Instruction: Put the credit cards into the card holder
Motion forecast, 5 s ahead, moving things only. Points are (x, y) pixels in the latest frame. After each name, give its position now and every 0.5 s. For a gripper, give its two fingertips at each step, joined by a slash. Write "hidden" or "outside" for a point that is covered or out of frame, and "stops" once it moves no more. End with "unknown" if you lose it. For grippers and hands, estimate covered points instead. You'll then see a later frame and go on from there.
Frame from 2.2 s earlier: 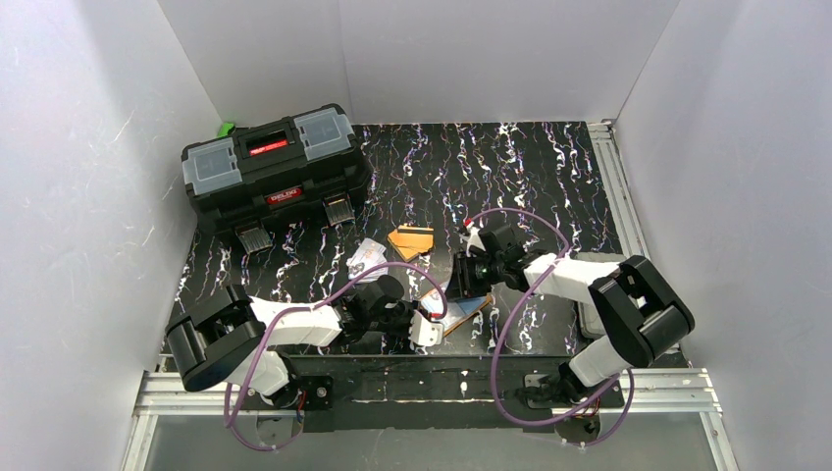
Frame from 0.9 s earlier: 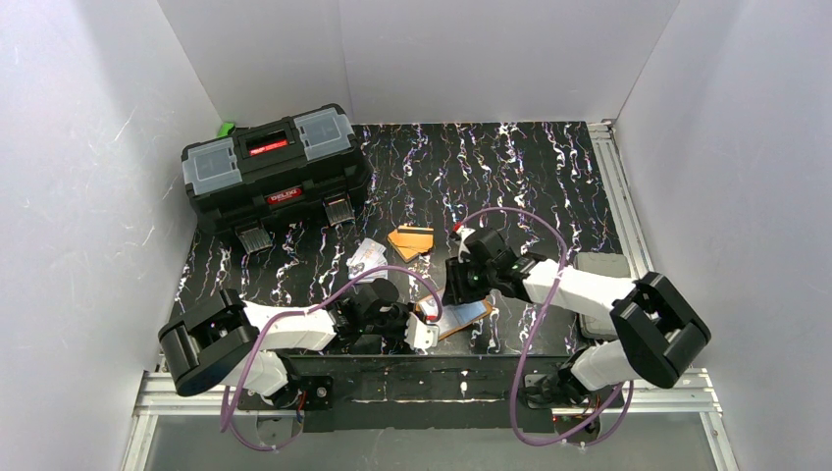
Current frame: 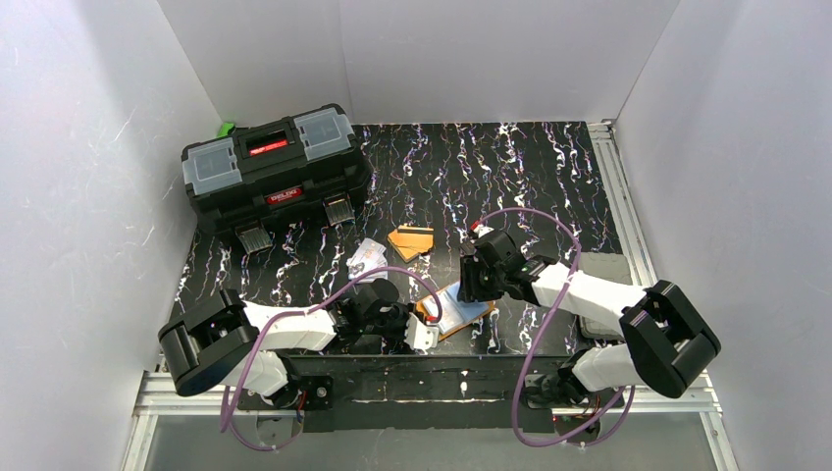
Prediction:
orange card holder with clear sleeves: (455, 311) (455, 310) (454, 310) (454, 310) (454, 310) (454, 310) (453, 314) (452, 318) (447, 320) (441, 320) (439, 318)
robot's right gripper: (459, 296)/(473, 295) (461, 292)/(476, 290) (459, 295)/(473, 294) (452, 303)/(465, 302) (464, 290)/(478, 289) (461, 295)/(474, 294) (454, 301)/(464, 300) (444, 300)/(453, 299) (442, 307)/(450, 306) (449, 304)/(457, 302) (454, 298)/(465, 295)

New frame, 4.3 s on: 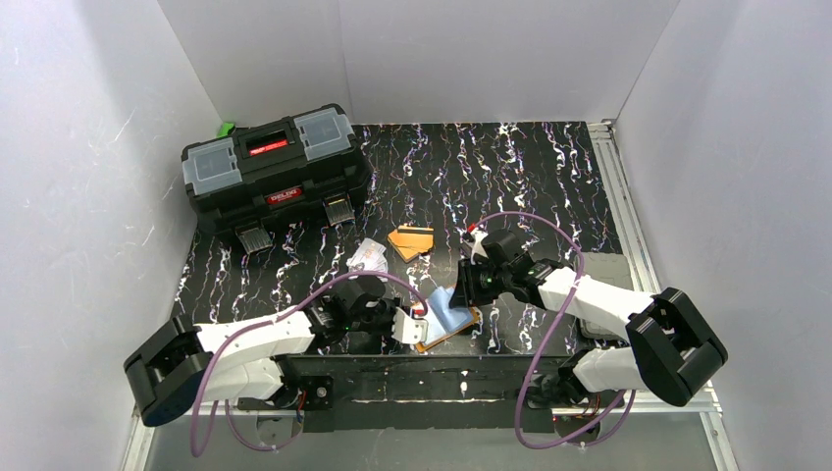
robot's left gripper: (407, 317)/(407, 317) (409, 315)/(409, 315) (391, 265)/(391, 265) (389, 229)/(394, 241) (393, 219)/(403, 249) (385, 183)/(397, 218) (365, 196)/(381, 229) (343, 217)/(361, 250) (348, 217)/(367, 247) (355, 217)/(374, 245) (371, 220)/(388, 246)
robot's right gripper: (450, 304)/(457, 302) (454, 297)/(465, 294) (435, 247)/(453, 245) (425, 217)/(442, 220) (424, 215)/(439, 219) (426, 210)/(449, 219) (435, 208)/(458, 220) (436, 205)/(460, 218) (438, 211)/(462, 224) stops

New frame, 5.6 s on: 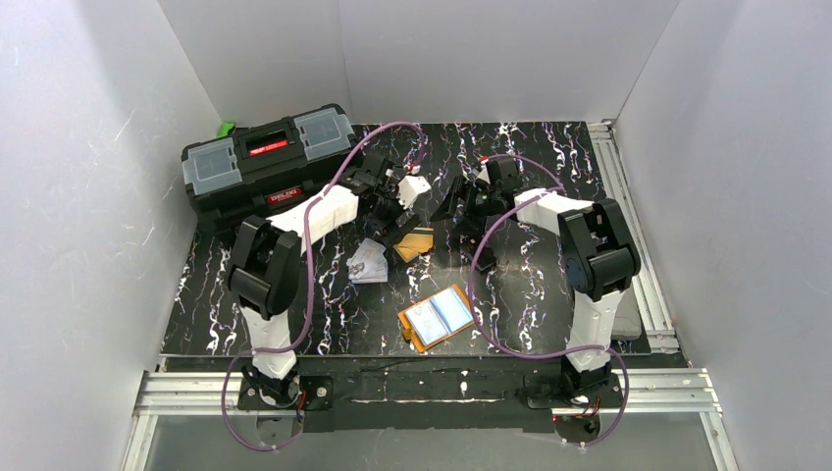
robot's left gripper: (384, 216)/(400, 242) (390, 217)/(406, 243) (392, 213)/(407, 239) (390, 209)/(406, 236) (398, 212)/(413, 239) (393, 210)/(409, 237) (392, 208)/(407, 235) (397, 202)/(412, 229) (402, 199)/(417, 226) (389, 208)/(405, 234) (385, 213)/(401, 239)
robot's right gripper: (432, 217)/(451, 231) (428, 214)/(446, 227) (424, 214)/(440, 227) (421, 217)/(435, 228) (421, 219)/(434, 230) stops

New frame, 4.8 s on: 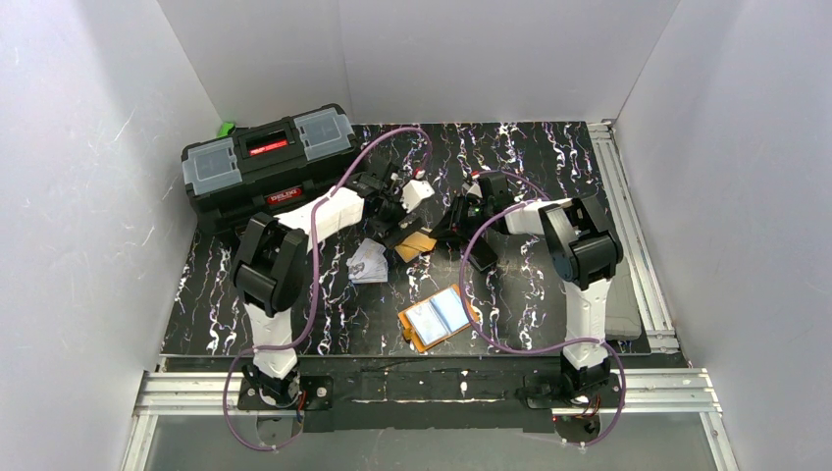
orange credit card with black stripe: (420, 239) (420, 239) (421, 238) (421, 238) (421, 238) (421, 238) (425, 237) (437, 234) (444, 242) (451, 286) (450, 301)
robot's left gripper: (386, 216)/(401, 243) (385, 213)/(401, 240) (387, 212)/(402, 238) (388, 212)/(402, 236) (388, 212)/(402, 236) (388, 212)/(402, 236) (388, 212)/(402, 236) (388, 212)/(402, 235) (385, 210)/(401, 237) (376, 214)/(391, 242) (382, 244)/(389, 277)
robot's right gripper: (430, 234)/(434, 237) (431, 233)/(435, 237) (431, 233)/(436, 237) (435, 235)/(442, 240) (435, 230)/(442, 236) (434, 231)/(439, 235) (437, 236)/(437, 236) (445, 235)/(445, 235) (454, 236)/(454, 236) (462, 253)/(462, 253) (465, 299)/(465, 299)

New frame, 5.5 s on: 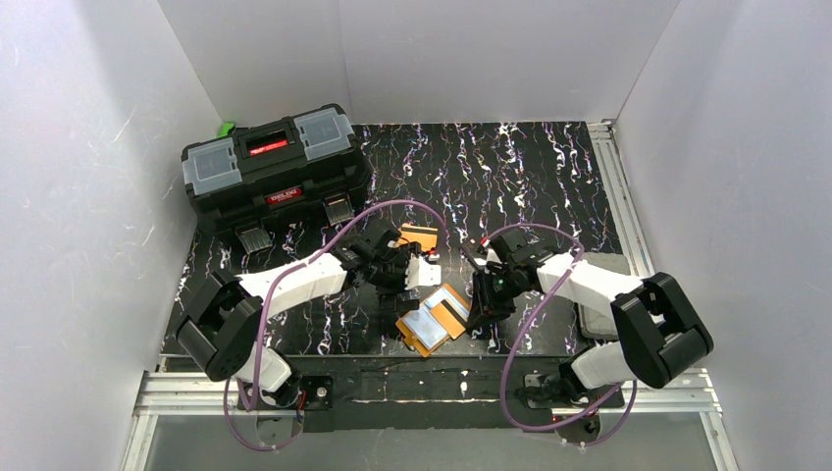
robot's left gripper: (412, 273)/(409, 309) (410, 278)/(409, 311) (429, 275)/(428, 302) (432, 284)/(431, 307) (430, 284)/(430, 306) (432, 283)/(431, 305) (432, 294)/(429, 316) stops
robot's right gripper: (468, 323)/(477, 324) (455, 298)/(470, 299) (448, 306)/(460, 307) (448, 312)/(457, 313) (447, 314)/(455, 316) (453, 317)/(463, 319) (455, 322)/(466, 325) (460, 328)/(470, 330) (456, 330)/(465, 333) (456, 332)/(461, 334) (451, 323)/(456, 325)

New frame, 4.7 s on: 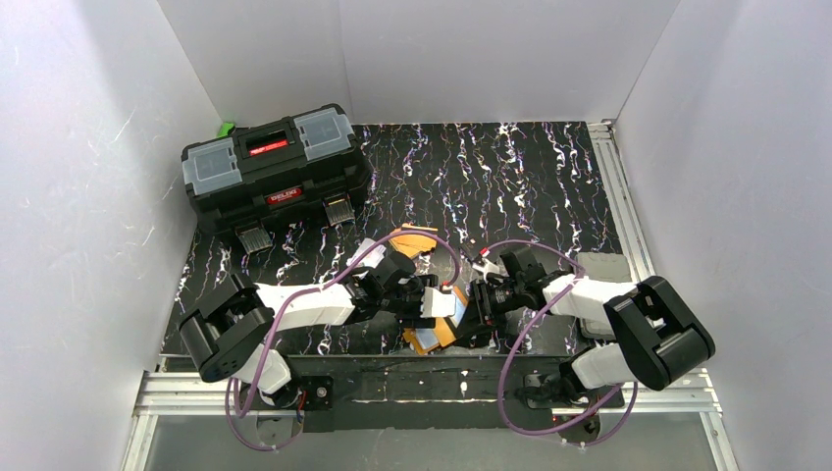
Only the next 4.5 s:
orange credit card with black stripe: (446, 328) (444, 320) (443, 314) (442, 314) (441, 314) (442, 311) (445, 307) (448, 305) (448, 307) (447, 314)
robot's left gripper: (432, 299)/(430, 319) (432, 299)/(430, 320) (432, 302)/(430, 318) (432, 303)/(430, 318) (432, 303)/(430, 318) (424, 293)/(422, 315) (419, 308)/(416, 327) (422, 309)/(417, 327) (422, 310)/(418, 326) (421, 317)/(419, 325)
robot's right gripper: (456, 332)/(461, 334) (450, 322)/(454, 324) (447, 319)/(454, 321) (440, 303)/(447, 305) (435, 307)/(438, 308) (444, 305)/(444, 305) (453, 301)/(453, 301) (453, 302)/(453, 302) (452, 309)/(452, 309) (450, 314)/(450, 314)

